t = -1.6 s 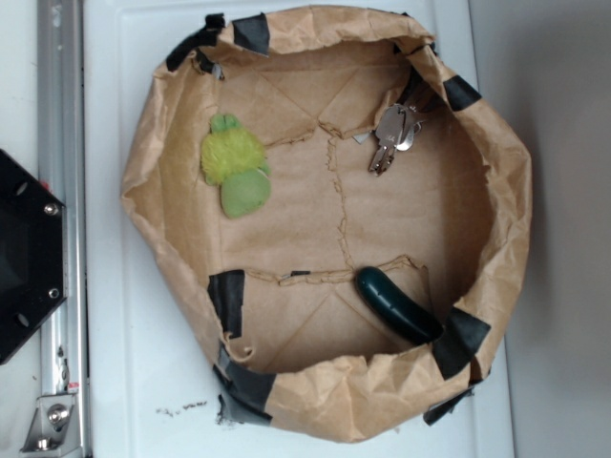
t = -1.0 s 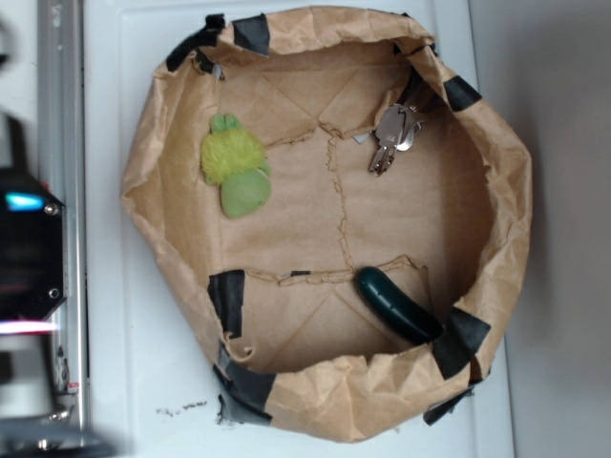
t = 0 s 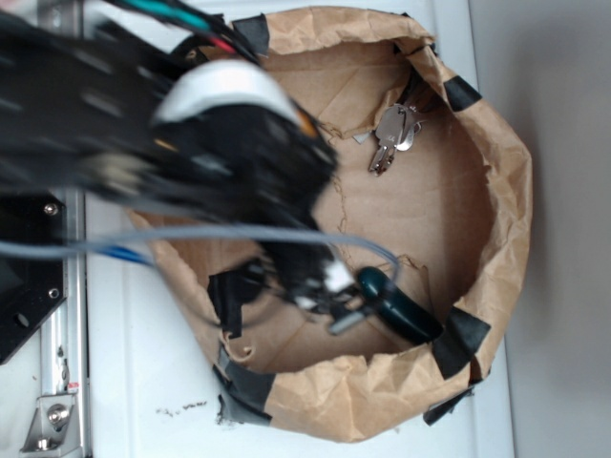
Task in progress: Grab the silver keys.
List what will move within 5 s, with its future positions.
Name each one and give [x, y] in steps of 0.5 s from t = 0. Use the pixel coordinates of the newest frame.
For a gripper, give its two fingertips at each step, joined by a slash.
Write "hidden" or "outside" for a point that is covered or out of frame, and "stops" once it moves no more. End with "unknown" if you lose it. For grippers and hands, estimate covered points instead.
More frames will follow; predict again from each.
silver keys: [396, 133] [396, 133] [396, 133] [396, 133] [396, 133] [399, 135] [402, 139] [401, 141] [403, 141] [413, 141] [419, 142]
robot's right gripper: [297, 179]/[345, 259] [367, 188]/[409, 265] [367, 189]/[409, 265] [350, 181]/[398, 253] [335, 164]/[393, 225] [355, 156]/[419, 206] [377, 174]/[425, 214] [388, 186]/[410, 207] [387, 164]/[411, 185] [411, 261]/[433, 300] [417, 271]/[433, 300]

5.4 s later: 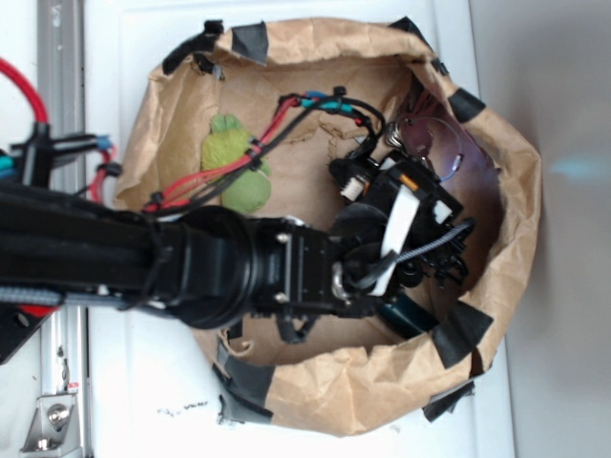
silver keys: [422, 143] hidden hidden hidden hidden hidden hidden hidden hidden hidden [432, 135]
brown paper bag: [330, 224] [334, 225] [334, 225] [338, 224] [343, 224] [343, 224] [341, 224] [339, 223] stops
robot's right gripper: [424, 274]/[436, 295] [443, 215]/[465, 248] [436, 182]/[462, 234] [441, 179]/[466, 241] [449, 164]/[472, 223] [450, 127]/[468, 160] [452, 141]/[463, 162] [436, 137]/[447, 156] [425, 131]/[438, 150] stops

